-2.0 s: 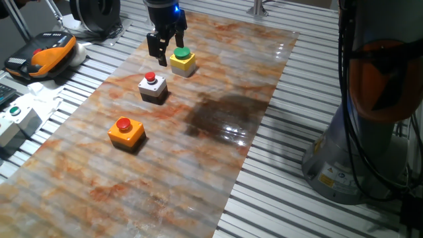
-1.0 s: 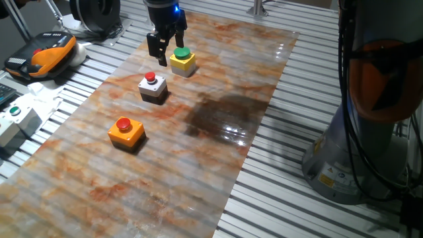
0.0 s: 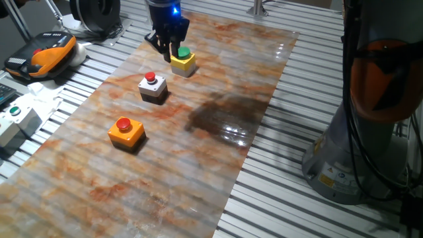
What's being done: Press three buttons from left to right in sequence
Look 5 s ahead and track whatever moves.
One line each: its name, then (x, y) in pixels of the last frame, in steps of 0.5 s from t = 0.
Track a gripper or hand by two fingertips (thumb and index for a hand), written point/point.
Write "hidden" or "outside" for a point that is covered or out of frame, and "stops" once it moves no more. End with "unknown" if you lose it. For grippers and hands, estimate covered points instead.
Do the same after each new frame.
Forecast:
gripper: (168, 61)/(175, 56) (171, 58)/(171, 58) (171, 57)/(171, 57) (175, 52)/(175, 52) (186, 54)/(186, 54) (191, 52)/(191, 52) (197, 54)/(197, 54) (198, 53)/(198, 53) stops

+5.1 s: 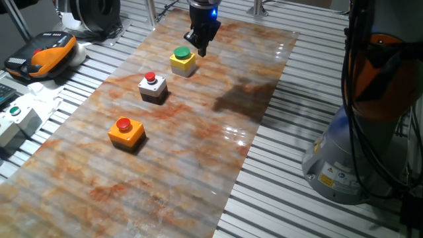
gripper: (202, 55)/(202, 55) (202, 55)/(202, 55) (202, 56)/(202, 56) (202, 55)/(202, 55) (202, 56)/(202, 56) (203, 55)/(203, 55) (203, 48)/(203, 48) (203, 41)/(203, 41) (202, 37)/(202, 37) (198, 36)/(198, 36) (197, 33)/(197, 33)

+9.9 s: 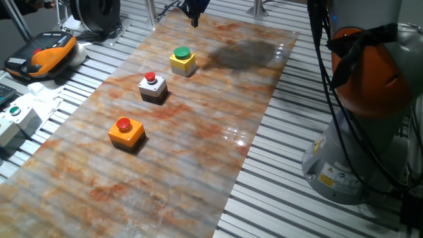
human hand: (51, 1)/(54, 5) (48, 2)/(51, 8) (47, 3)/(50, 9) (46, 3)/(49, 11) (45, 4)/(48, 12) (45, 5)/(48, 13) (45, 6)/(48, 15) stops
gripper: (194, 26)/(194, 26) (191, 28)/(191, 28) (187, 32)/(187, 32) (184, 35)/(184, 35) (181, 37)/(181, 37) (181, 39)/(181, 39) (179, 42)/(179, 42) (177, 44)/(177, 44) (177, 44)/(177, 44) (180, 47)/(180, 47) (181, 47)/(181, 47)

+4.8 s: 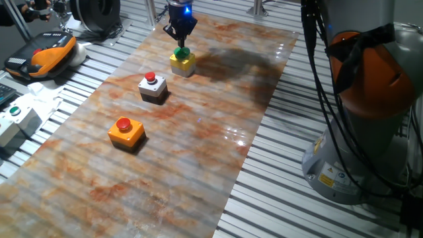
human hand: (48, 4)/(50, 17) (49, 4)/(50, 17) (49, 5)/(50, 18) (50, 5)/(50, 19) (45, 5)/(47, 15) (40, 6)/(42, 13) (35, 6)/(36, 14) (32, 6)/(34, 16) (31, 5)/(32, 18) stops
gripper: (181, 47)/(181, 47) (181, 48)/(181, 48) (180, 49)/(180, 49) (180, 50)/(180, 50) (180, 42)/(180, 42) (173, 39)/(173, 39) (163, 40)/(163, 40) (159, 43)/(159, 43) (156, 48)/(156, 48) (155, 53)/(155, 53) (155, 54)/(155, 54)

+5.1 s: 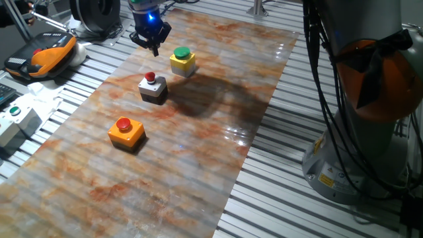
human hand: (31, 6)/(33, 20) (31, 6)/(33, 20) (38, 4)/(40, 14) outside outside outside outside outside outside outside outside
gripper: (155, 54)/(155, 54) (155, 54)/(155, 54) (155, 54)/(155, 54) (155, 55)/(155, 55) (155, 55)/(155, 55) (155, 55)/(155, 55) (150, 56)/(150, 56) (144, 60)/(144, 60) (138, 64)/(138, 64) (135, 58)/(135, 58) (147, 65)/(147, 65)

